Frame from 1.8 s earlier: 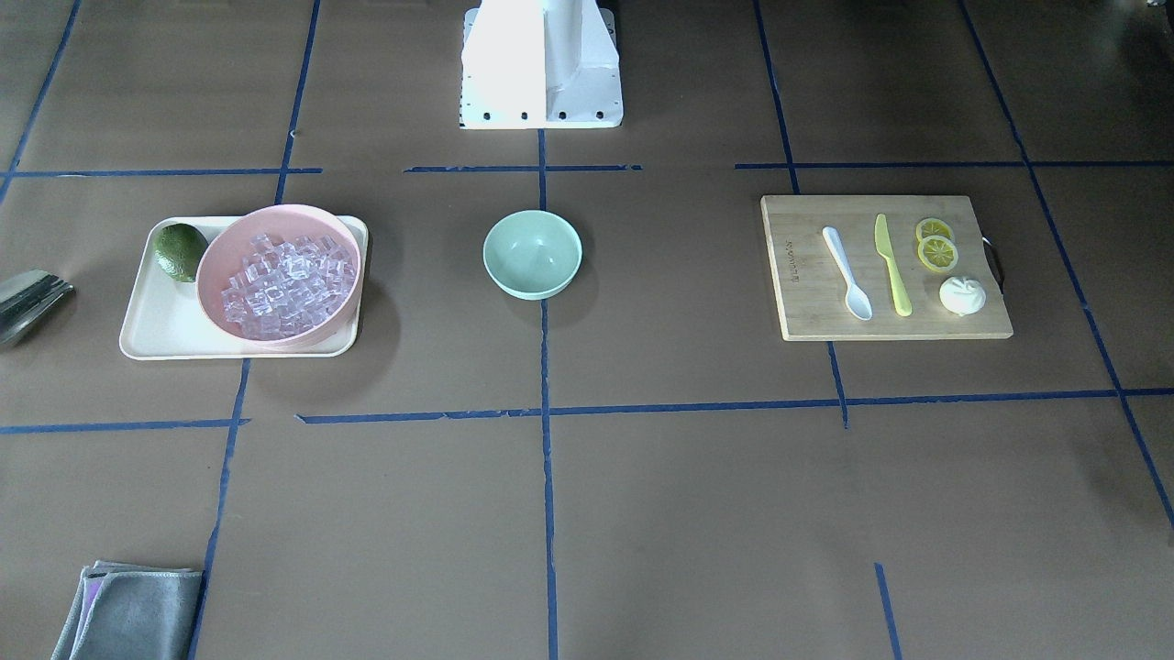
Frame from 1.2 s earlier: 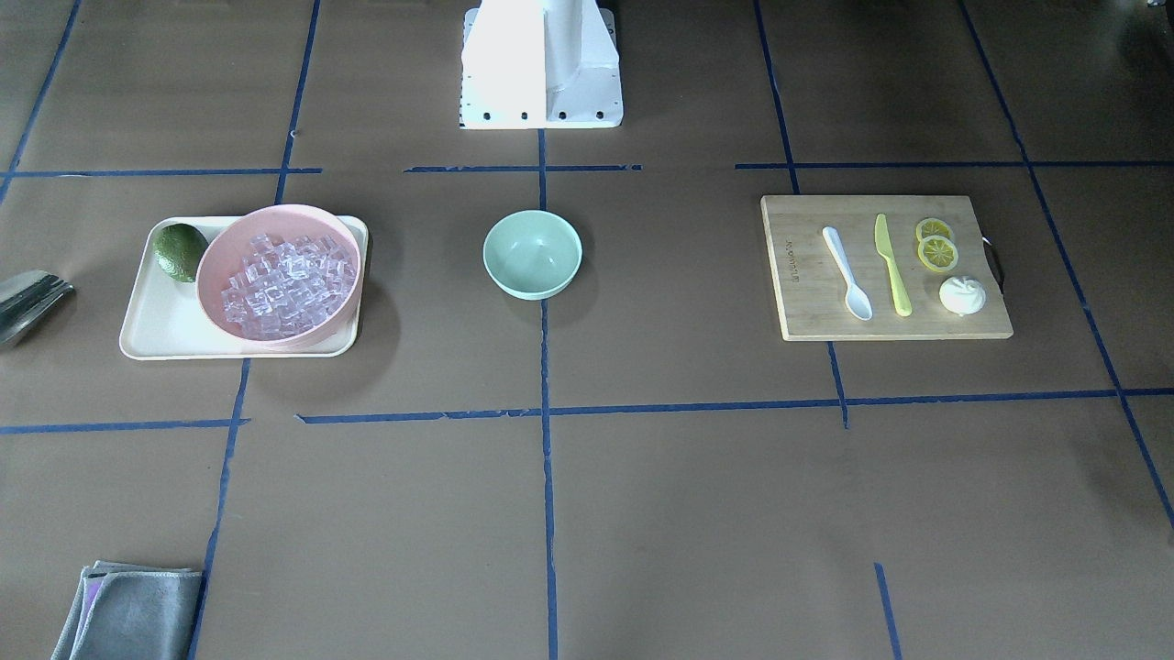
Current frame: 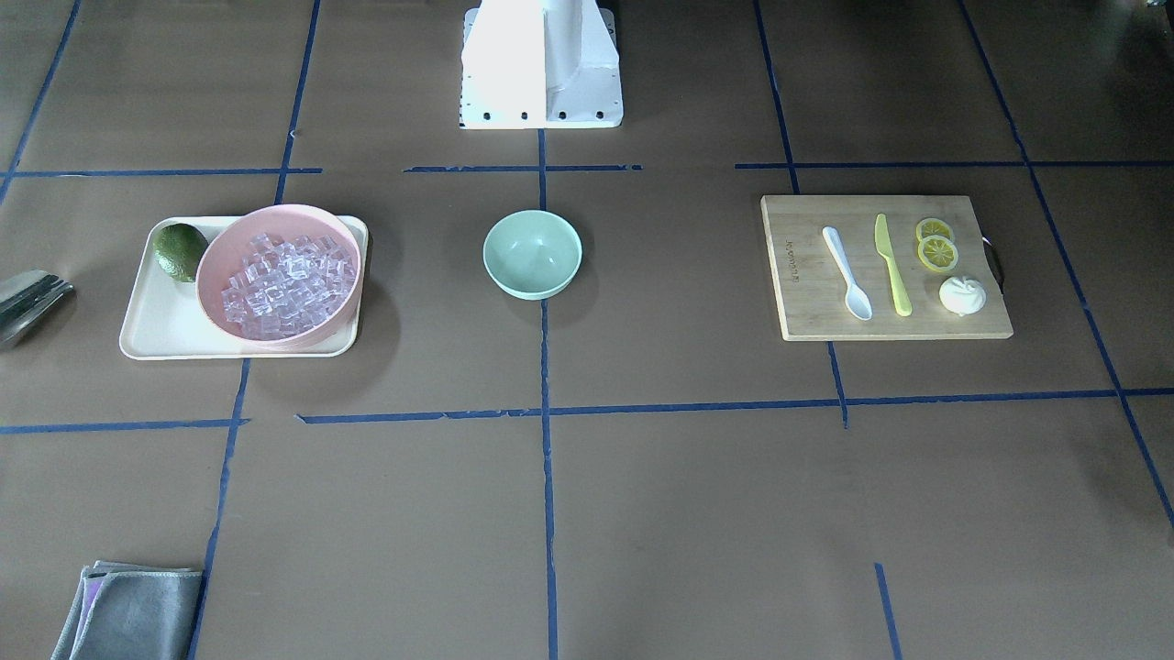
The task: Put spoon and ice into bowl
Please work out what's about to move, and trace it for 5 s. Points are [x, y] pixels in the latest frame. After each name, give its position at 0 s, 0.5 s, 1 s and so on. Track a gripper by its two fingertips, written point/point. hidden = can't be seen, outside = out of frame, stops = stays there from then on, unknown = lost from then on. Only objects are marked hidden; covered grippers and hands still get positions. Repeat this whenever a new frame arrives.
white plastic spoon: [849, 277] [849, 277] [849, 277] [849, 277] [849, 277] [849, 277] [849, 277] [834, 279] [810, 282] [772, 280] [659, 252]
robot's left gripper: outside [1122, 273]/[1057, 273] [970, 264]/[911, 271] [891, 257]/[834, 264] [874, 259]/[818, 265] [861, 265]/[826, 269] [857, 267]/[830, 271] [851, 268]/[832, 270] [833, 266]/[823, 267] [767, 272]/[757, 273] [651, 250]/[640, 251]

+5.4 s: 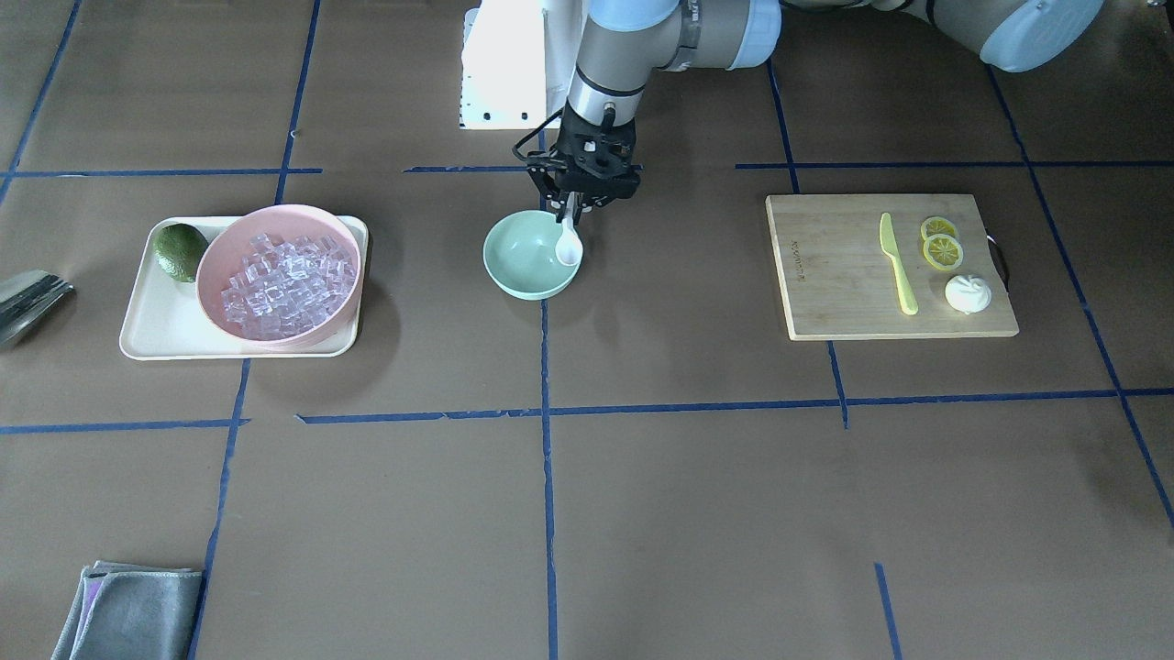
white plastic spoon: [569, 229] [553, 237] [537, 244] stops
robot's left gripper: [572, 221]/[561, 219] [548, 226]/[537, 223] [557, 229]/[512, 215] [634, 252]/[579, 237] [788, 238]/[721, 226] [963, 209]/[890, 192] outside/[1102, 164] outside stops
robot's right gripper: outside outside outside outside outside outside [104, 257]/[33, 272] [227, 255]/[156, 269] [330, 256]/[261, 265] [346, 256]/[279, 265] [334, 257]/[270, 264]

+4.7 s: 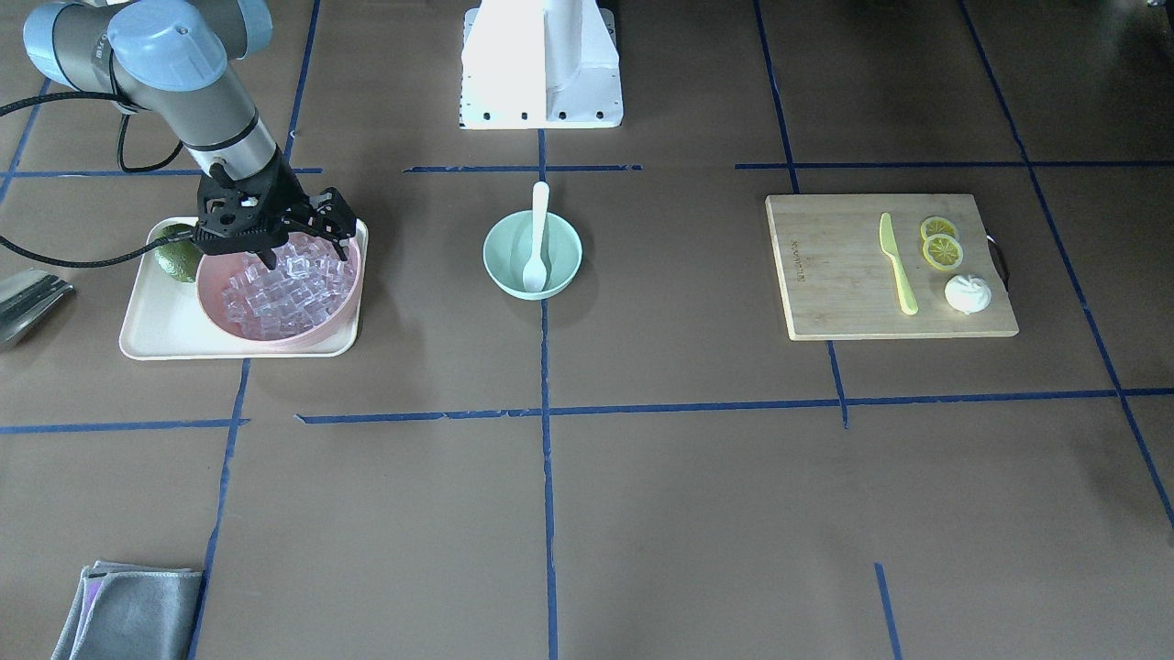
clear ice cube: [299, 268] [299, 268] [299, 268] [312, 270] [338, 273] [365, 277] [436, 263] [501, 251] [518, 254] [537, 258] [539, 259]
robot's right gripper: [343, 256]/[277, 265] [330, 258]/[268, 265] [326, 262]/[270, 267] [310, 268]/[292, 270] [315, 271]/[297, 272] [392, 276]/[374, 276] [476, 257]/[459, 255] [510, 256]/[494, 253] [515, 254]/[495, 251] [537, 247]/[477, 239] [495, 267]/[428, 260]

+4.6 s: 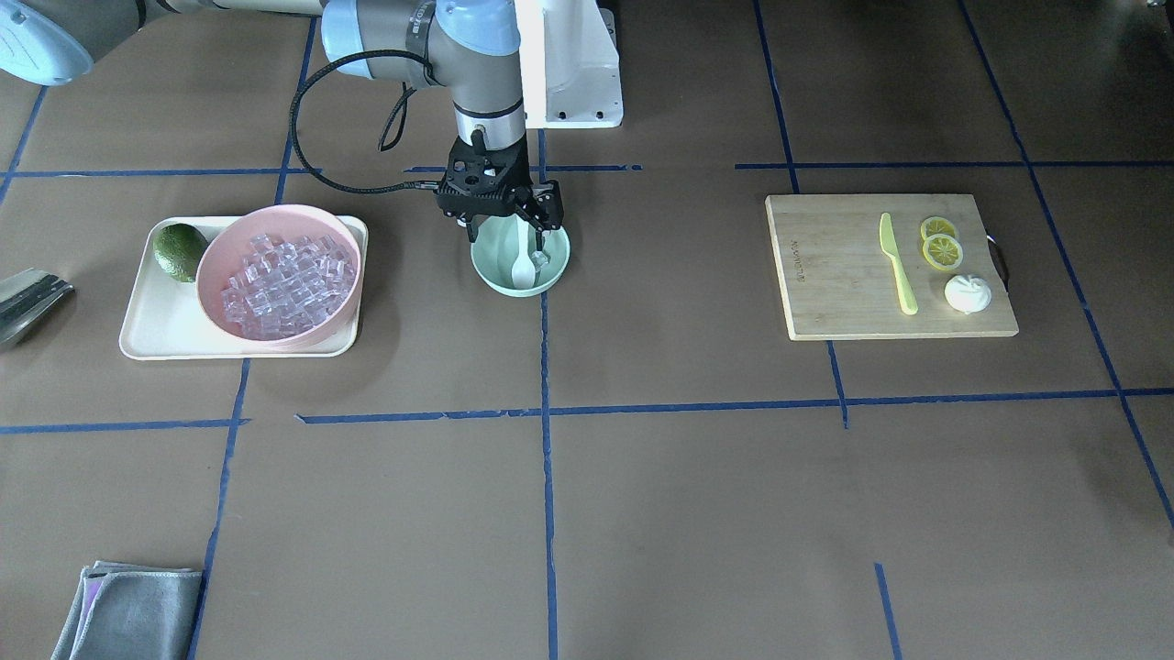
robot's right gripper: [536, 247]/[475, 239] [481, 271]/[412, 265] [300, 294]/[222, 299] [62, 283]/outside outside outside stops

